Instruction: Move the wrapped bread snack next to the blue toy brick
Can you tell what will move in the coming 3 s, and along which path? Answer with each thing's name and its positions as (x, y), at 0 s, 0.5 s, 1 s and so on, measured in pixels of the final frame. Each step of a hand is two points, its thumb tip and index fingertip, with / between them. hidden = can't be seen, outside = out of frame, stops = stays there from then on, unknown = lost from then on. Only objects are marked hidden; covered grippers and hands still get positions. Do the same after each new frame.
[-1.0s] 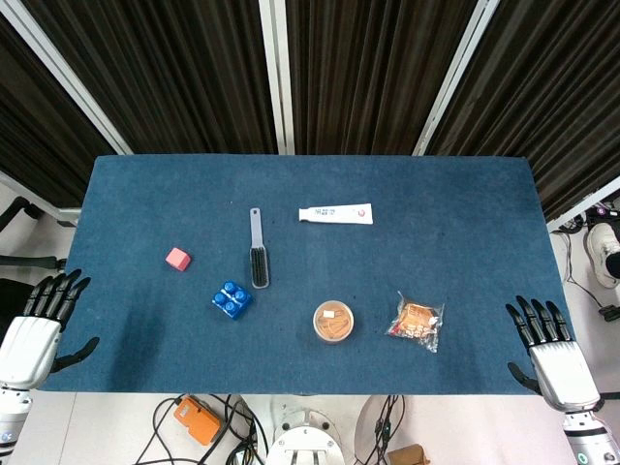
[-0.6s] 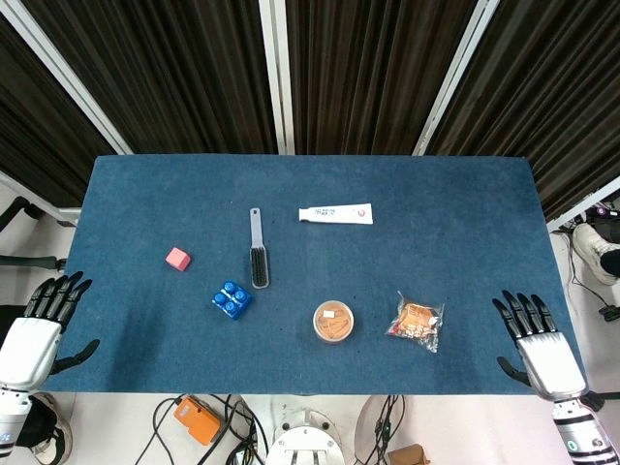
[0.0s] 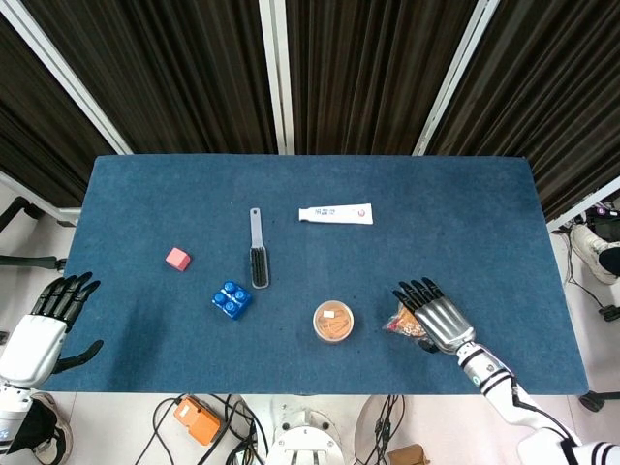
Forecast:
wrapped bread snack: (416, 322) (400, 313) (346, 317) (276, 323) (268, 325) stops
right robot hand: (420, 343)/(394, 292) (401, 328)/(391, 293) (354, 332)/(337, 296) (283, 336)/(265, 301) (275, 340)/(246, 297) (326, 327)/(294, 279) (484, 337)/(482, 278)

